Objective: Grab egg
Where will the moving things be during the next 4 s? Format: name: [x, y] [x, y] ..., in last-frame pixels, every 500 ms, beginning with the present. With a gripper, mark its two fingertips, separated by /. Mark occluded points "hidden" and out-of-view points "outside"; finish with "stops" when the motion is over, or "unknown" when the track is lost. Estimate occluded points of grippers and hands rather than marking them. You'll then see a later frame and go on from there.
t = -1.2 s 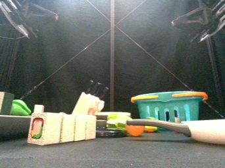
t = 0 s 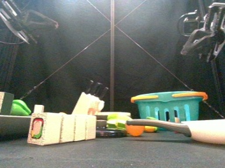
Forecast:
left gripper: [57, 24]/[57, 27] [56, 27]/[55, 29] [57, 41]/[57, 44] [59, 50]/[58, 53] [59, 56]/[58, 59] stops
right gripper: [182, 53]/[185, 54] [195, 72]/[198, 72] [208, 77]/[212, 77] outside outside [224, 96]/[224, 95] [224, 115]/[224, 114] outside outside

